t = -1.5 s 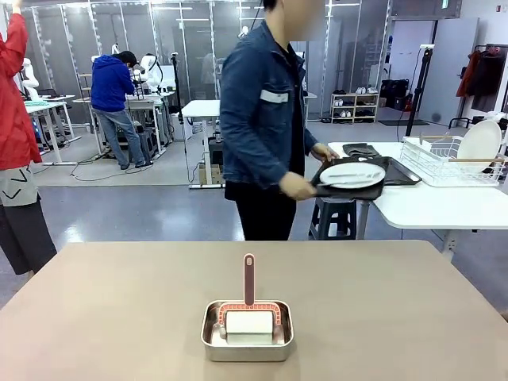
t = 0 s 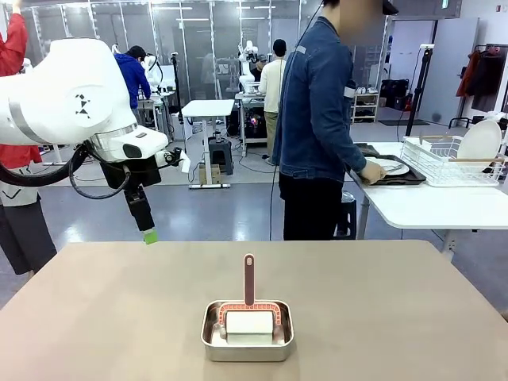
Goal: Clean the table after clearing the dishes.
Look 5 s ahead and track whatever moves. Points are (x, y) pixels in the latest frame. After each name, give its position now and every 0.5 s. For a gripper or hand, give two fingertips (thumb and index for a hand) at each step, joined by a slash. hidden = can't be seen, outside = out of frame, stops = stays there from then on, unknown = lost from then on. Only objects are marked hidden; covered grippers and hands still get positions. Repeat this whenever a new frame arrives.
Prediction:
table knife: (384, 171) (383, 170) (382, 170) (381, 169) (383, 157) (386, 130) (387, 121) (391, 120) (385, 122) (397, 129) (418, 138)
dark grey cloth: (360, 150) (360, 150) (360, 150) (363, 147) (375, 127) (384, 119) (385, 125) (387, 122) (382, 116) (377, 121) (373, 130)
pink lint roller: (249, 305) (249, 305) (249, 305) (249, 305) (249, 305) (249, 305) (249, 305) (249, 305) (246, 294) (209, 284) (162, 279)
hand on the left: (385, 171)/(380, 179) (388, 169)/(384, 176) (391, 167)/(387, 173) (393, 165)/(389, 170) (393, 151)/(391, 157) (388, 130)/(387, 137) (380, 124)/(378, 133) (385, 122)/(385, 130) (383, 124)/(383, 130) (398, 126)/(397, 133) (415, 133)/(413, 141)
hand on the right: outside outside outside outside (367, 123)/(370, 122) (370, 113)/(374, 116) (368, 116)/(373, 118) (370, 115)/(375, 117) (369, 108)/(374, 110) outside outside
robot's left gripper: (151, 241)/(146, 221) (187, 247)/(192, 225) (221, 244)/(227, 228) (239, 255)/(243, 241) (244, 270)/(247, 259) (248, 280)/(251, 271) (251, 287)/(252, 285) (250, 286)/(251, 286) (249, 283)/(250, 282) (214, 241)/(212, 239) (150, 262)/(144, 263)

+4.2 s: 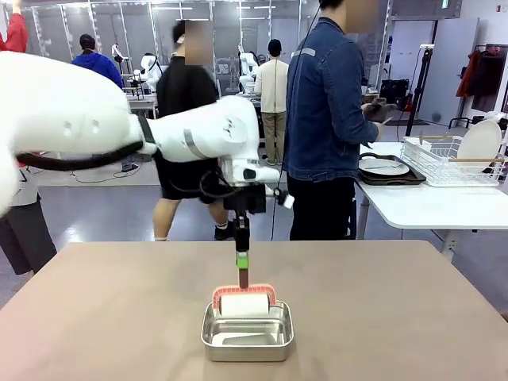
table knife: (382, 123) (407, 133) (418, 141) stops
metal fork: (380, 167) (380, 167) (380, 167) (380, 167) (385, 150) (390, 131) (390, 126) (385, 124) (382, 124) (379, 121) (391, 120)
dark grey cloth: (379, 113) (375, 125) hidden hidden hidden (382, 135) (390, 127) (384, 123) (380, 126) (379, 121) (374, 127)
pink lint roller: (244, 288) (185, 281) (163, 281) (170, 276) (176, 279) (169, 287) (131, 288) (77, 290) (43, 293) (19, 291) (8, 272)
hand on the left: (382, 125)/(382, 131) (409, 126)/(408, 134) (405, 146)/(402, 153) (391, 162)/(387, 168) (389, 149)/(386, 155) (386, 131)/(385, 137) (384, 126)/(383, 133) (382, 124)/(381, 131) (375, 123)/(375, 130) (375, 123)/(374, 130) (390, 122)/(390, 128)
hand on the right: (368, 106)/(374, 107) outside outside outside outside outside (376, 118)/(381, 121) (371, 116)/(377, 119) (371, 117)/(376, 120) (373, 115)/(379, 117) outside
robot's left gripper: (244, 269)/(244, 267) (176, 243)/(171, 242) (151, 265)/(145, 267) (155, 259)/(150, 261) (168, 262)/(164, 266) (158, 274)/(154, 279) (120, 277)/(117, 282) (56, 277)/(52, 281) (30, 279)/(24, 283) (0, 278)/outside outside

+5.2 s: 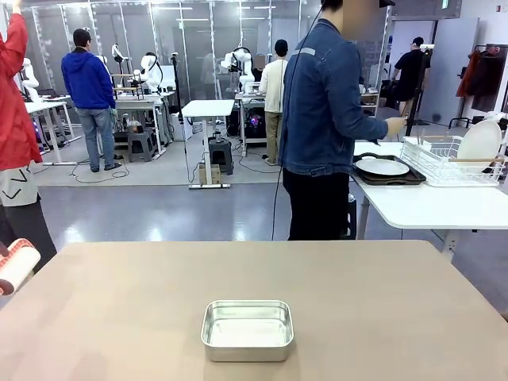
white plate: (383, 167) (383, 167) (382, 165) (381, 164) (380, 149) (385, 147) (396, 144) (404, 141) (441, 115) (462, 138) (468, 144)
metal fork: (401, 121) (414, 137) (415, 139) stops
dark grey cloth: (370, 133) (366, 134) (373, 135) (380, 135) (387, 137) (389, 134) (384, 140) (381, 147) (378, 146) (366, 149) (363, 150)
pink lint roller: (6, 262) (5, 273) (46, 249) (87, 225) (166, 240) (188, 245) (202, 254) (230, 274) (250, 286) (249, 298) (248, 301)
hand on the left: (403, 120)/(404, 125) (418, 126)/(417, 136) (405, 143)/(403, 152) (393, 159)/(390, 167) (384, 144)/(382, 152) (387, 140)/(385, 148) (401, 137)/(400, 145) (408, 133)/(408, 142) (452, 106)/(451, 113) (476, 110)/(474, 117) (446, 137)/(443, 146)
robot's left gripper: outside outside outside (56, 209)/(50, 207) (162, 222)/(160, 216) (190, 228)/(190, 221) (194, 236)/(194, 230) (232, 262)/(232, 255) (248, 269)/(249, 263) (248, 285)/(248, 280) (246, 287)/(247, 281)

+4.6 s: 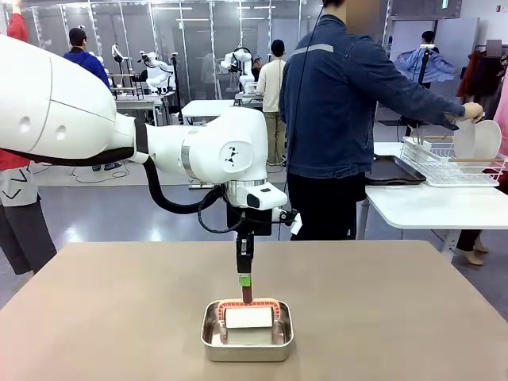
hand on the left: (481, 110)/(479, 118) (437, 144)/(434, 153) (393, 177)/(389, 188) (363, 189)/(362, 197) (336, 195)/(340, 200) (326, 198)/(333, 200) (320, 199)/(324, 201) (280, 203)/(279, 207) (235, 208)/(230, 212) (187, 212)/(184, 217) (214, 221)/(211, 226)
hand on the right: outside outside outside outside outside (354, 148)/(360, 143) (345, 159)/(349, 157) (333, 180)/(337, 181) (317, 199)/(321, 204) (289, 214)/(292, 220) (291, 229)/(293, 236)
robot's left gripper: (247, 285)/(248, 280) (246, 287)/(247, 279) (246, 280)/(248, 264) (247, 277)/(250, 260) (248, 278)/(250, 261) (247, 276)/(250, 259) (204, 207)/(200, 211) (58, 209)/(64, 228) (5, 246)/(8, 267) outside (4, 254)/outside

